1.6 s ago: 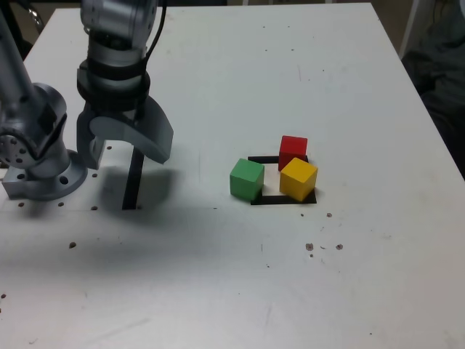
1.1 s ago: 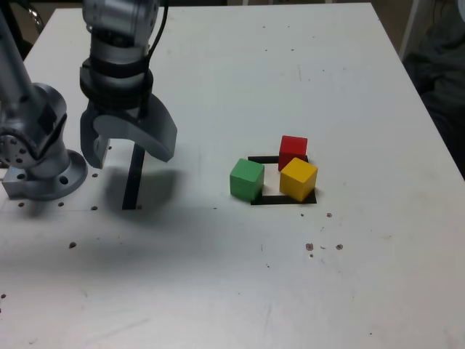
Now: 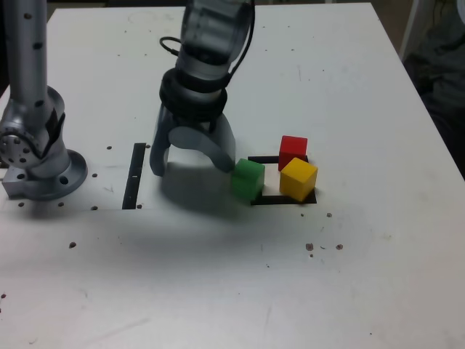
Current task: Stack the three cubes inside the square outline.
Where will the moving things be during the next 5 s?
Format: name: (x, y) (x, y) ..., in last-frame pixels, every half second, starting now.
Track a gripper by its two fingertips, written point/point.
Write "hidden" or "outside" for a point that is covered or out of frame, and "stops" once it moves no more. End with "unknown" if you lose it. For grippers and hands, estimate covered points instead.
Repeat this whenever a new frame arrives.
green cube: (248, 180) (263, 188) (279, 197) (292, 204) (295, 208) (298, 212) (304, 216) (307, 218) stops
yellow cube: (299, 180) (301, 180) (303, 180) (306, 180) (308, 181) (311, 182) (316, 182) (332, 184) stops
gripper: (220, 181)/(162, 167) (237, 184)/(180, 169) (257, 192)/(199, 175) (277, 197)/(218, 179) (281, 206)/(221, 184) (261, 200)/(202, 178) (284, 207)/(224, 188) (303, 210)/(242, 192) (298, 169)/(235, 151) (311, 168)/(254, 149) (303, 168)/(262, 155)

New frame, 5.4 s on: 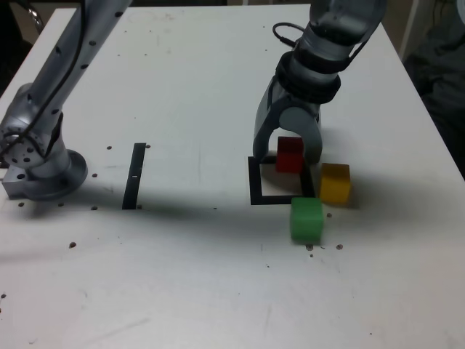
red cube: (290, 155) (283, 158) (288, 167) (284, 169) (280, 171) stops
gripper: (279, 162)/(263, 156) (279, 170)/(265, 165) (283, 178)/(270, 174) (277, 184)/(263, 180) (313, 193)/(257, 178) (305, 158)/(245, 143) (347, 148)/(285, 133) (371, 174)/(308, 157) (371, 193)/(312, 176) (336, 198)/(312, 190) (328, 195)/(314, 191)

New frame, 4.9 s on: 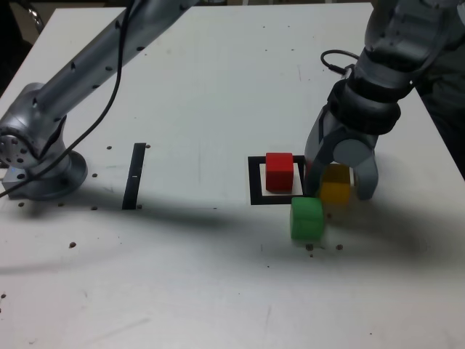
yellow cube: (335, 184) (331, 177) (302, 147) (284, 133) (284, 142) (284, 151) stops
gripper: (328, 195)/(314, 191) (327, 189)/(313, 185) (302, 149)/(287, 146) (278, 146)/(263, 142) (278, 158)/(264, 154) (323, 172)/(263, 156) (318, 159)/(257, 143) (324, 143)/(256, 128) (333, 183)/(263, 167) (335, 225)/(269, 206) (333, 245)/(277, 228)

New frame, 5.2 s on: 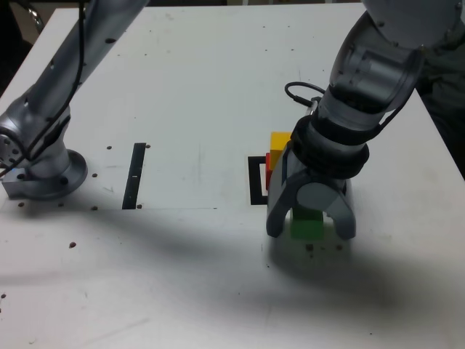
green cube: (307, 219) (304, 218) (294, 202) (282, 170) (275, 124) (277, 119) (285, 128) (291, 132) stops
gripper: (313, 241)/(277, 231) (294, 233)/(280, 229) (295, 233)/(281, 228) (278, 180)/(262, 176) (273, 138)/(258, 136) (275, 137)/(261, 133) (281, 144)/(268, 141) (330, 153)/(264, 136) (328, 150)/(262, 133) (281, 125)/(211, 109) (195, 128)/(128, 112)

